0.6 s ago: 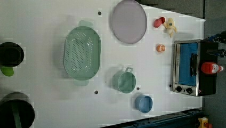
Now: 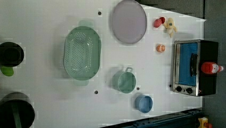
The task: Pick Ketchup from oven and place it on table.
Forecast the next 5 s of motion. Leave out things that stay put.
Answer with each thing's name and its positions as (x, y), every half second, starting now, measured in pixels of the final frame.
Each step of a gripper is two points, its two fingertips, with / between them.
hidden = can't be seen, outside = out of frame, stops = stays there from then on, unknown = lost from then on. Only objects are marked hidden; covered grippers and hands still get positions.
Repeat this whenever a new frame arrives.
red ketchup bottle: (211, 68) (211, 68) (211, 68) (211, 68) (211, 68) (216, 58) (178, 53) (160, 55) (155, 62) (147, 61) (147, 61)
black robot gripper: outside outside outside (216, 62)/(216, 78) (216, 62)/(216, 74) (217, 51)/(219, 63) (176, 48)/(183, 58) (158, 50)/(165, 59) (153, 57)/(160, 66) (151, 55)/(158, 67) (172, 45)/(179, 60)

